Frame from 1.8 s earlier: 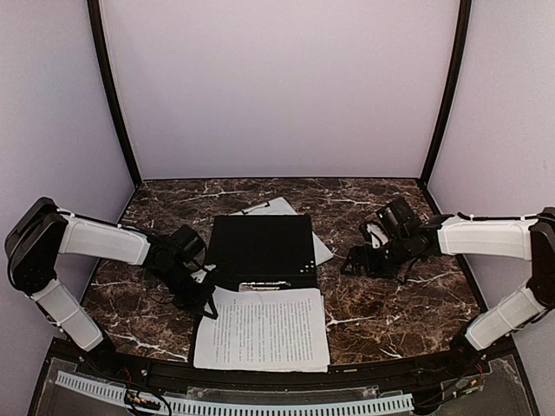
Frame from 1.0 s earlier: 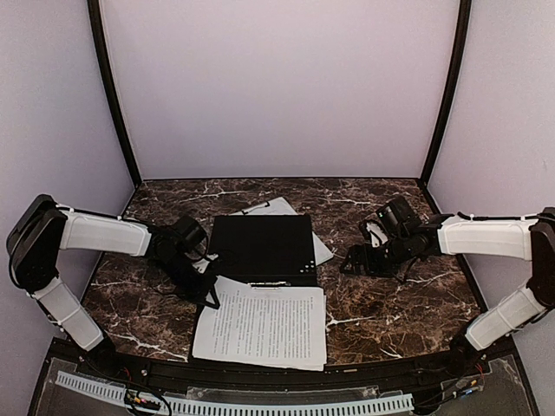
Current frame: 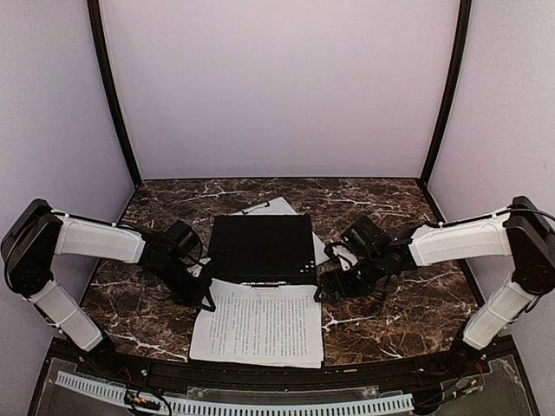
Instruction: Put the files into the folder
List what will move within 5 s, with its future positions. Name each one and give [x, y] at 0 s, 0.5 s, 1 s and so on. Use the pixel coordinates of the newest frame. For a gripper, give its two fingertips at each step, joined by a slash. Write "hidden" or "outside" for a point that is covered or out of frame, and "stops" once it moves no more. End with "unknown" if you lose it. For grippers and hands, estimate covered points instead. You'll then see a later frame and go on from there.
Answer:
robot's left gripper: [213, 308]/[214, 308] [212, 309]/[213, 309] [209, 308]/[214, 308] [197, 303]/[212, 304] [190, 282]/[208, 284] [229, 304]/[243, 308] [235, 319]/[250, 324] stops
robot's right gripper: [315, 299]/[341, 295] [311, 302]/[336, 298] [309, 302]/[334, 298] [307, 305]/[332, 299] [301, 299]/[326, 293] [290, 283]/[316, 277] [286, 281]/[311, 278] [279, 282]/[302, 280] [271, 283]/[294, 282] [266, 281]/[288, 282] [264, 275]/[286, 276]

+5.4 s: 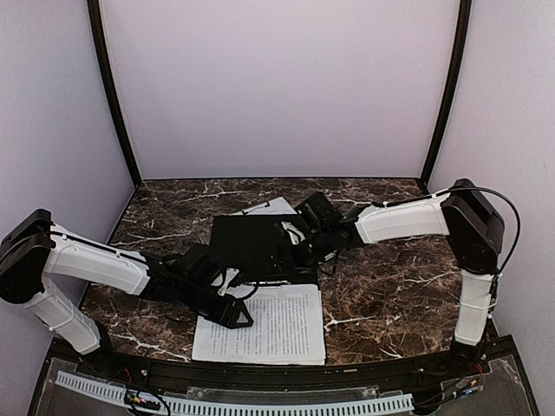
robot's right gripper: [262, 273]/[284, 273] [268, 278]/[292, 276] [269, 281]/[292, 279] [267, 283]/[290, 282] [267, 283]/[289, 282] [266, 280]/[288, 280] [262, 276]/[284, 275] [267, 276]/[290, 275] [270, 285]/[293, 284] [269, 285]/[289, 286] [272, 282]/[285, 282]

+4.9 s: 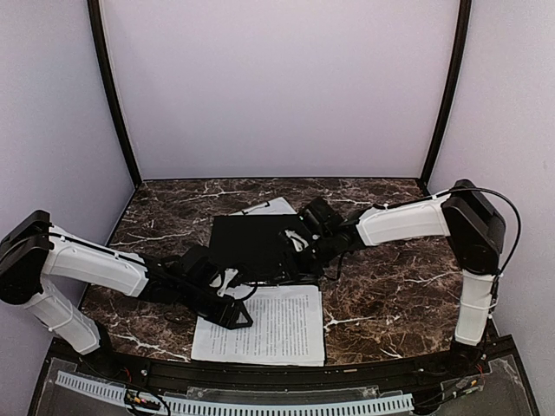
robot's left gripper: [235, 318]/[251, 323] [235, 318]/[251, 323] [234, 319]/[250, 323] [233, 318]/[249, 323] [233, 318]/[249, 323] [232, 318]/[249, 323] [228, 281]/[246, 289] [249, 260]/[261, 267] [248, 264]/[255, 269] stops
robot's right gripper: [271, 282]/[286, 283] [272, 278]/[280, 278] [268, 274]/[274, 275] [277, 288]/[285, 287] [283, 298]/[291, 297] [281, 302]/[288, 302] stops

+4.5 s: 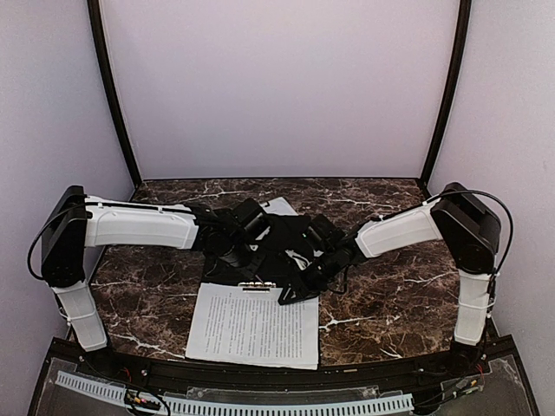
robot's left gripper: [251, 263]/[255, 265] [251, 263]/[255, 266] [251, 264]/[255, 267] [252, 266]/[256, 268] [252, 269]/[253, 269] [245, 275]/[246, 275] [249, 276]/[250, 276] [251, 276]/[252, 276] [252, 276]/[252, 276] [251, 278]/[252, 278] [250, 281]/[251, 281]
robot's right gripper: [281, 303]/[287, 302] [281, 303]/[287, 302] [281, 303]/[287, 302] [281, 303]/[287, 302] [281, 303]/[287, 302] [280, 297]/[292, 293] [274, 287]/[285, 275] [272, 287]/[278, 275] [271, 290]/[276, 278] [272, 290]/[276, 282] [273, 290]/[276, 283]

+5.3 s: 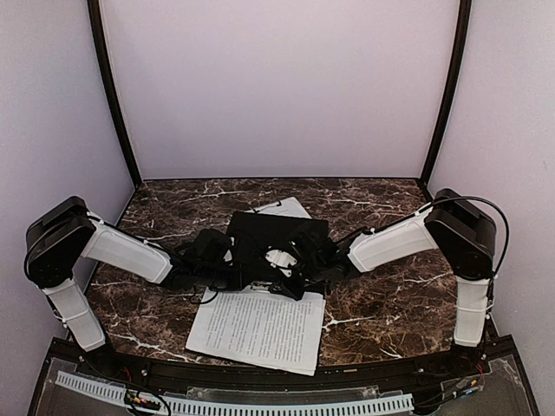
printed paper sheets: [258, 328] [258, 328] [258, 328] [258, 328] [264, 322] [268, 321] [269, 320] [268, 320] [268, 319] [265, 326] [260, 329]
robot's left gripper: [249, 283]/[250, 283] [249, 282]/[249, 282] [249, 278]/[250, 278] [249, 278]/[250, 278] [228, 268]/[241, 269] [203, 260]/[225, 261] [216, 256]/[235, 255] [222, 252]/[239, 250] [222, 252]/[237, 250] [216, 259]/[230, 257] [216, 258]/[229, 256]
robot's right gripper: [273, 290]/[276, 283] [273, 290]/[276, 283] [274, 291]/[277, 284] [273, 291]/[276, 284] [276, 287]/[279, 280] [284, 291]/[293, 272] [302, 268]/[324, 255] [319, 266]/[337, 267] [319, 257]/[329, 264] [321, 260]/[325, 266] [322, 262]/[324, 268]

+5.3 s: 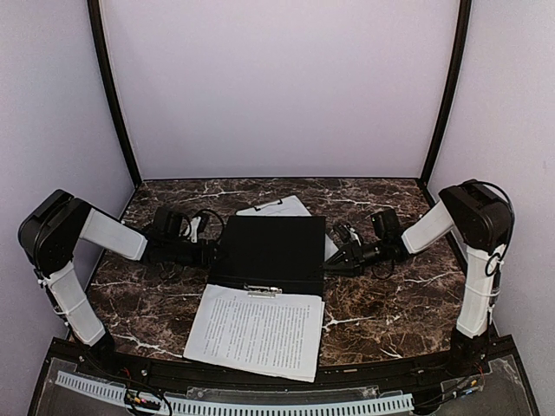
printed paper sheets: [257, 331] [255, 338] [261, 334] [271, 326] [285, 328] [294, 329] [293, 311] [279, 288] [268, 279] [277, 278] [277, 278]
black and teal folder: [265, 293] [266, 295] [270, 288] [274, 276] [281, 275] [286, 277] [276, 262] [253, 247] [243, 251] [262, 260] [273, 265]
robot's left gripper: [216, 258]/[229, 256] [217, 258]/[230, 257] [224, 264]/[235, 262] [214, 253]/[228, 257] [214, 237]/[227, 248] [229, 235]/[233, 240] [227, 237]/[227, 238] [191, 214]/[191, 215] [187, 239]/[188, 240] [211, 275]/[222, 290] [231, 292]/[244, 323]
robot's right gripper: [324, 266]/[325, 270] [322, 274]/[323, 275] [314, 264]/[315, 265] [313, 243]/[313, 243] [317, 241]/[317, 241] [321, 242]/[321, 241] [320, 240]/[322, 238] [328, 227]/[336, 227] [334, 223]/[345, 225] [335, 228]/[346, 230] [337, 233]/[349, 235]

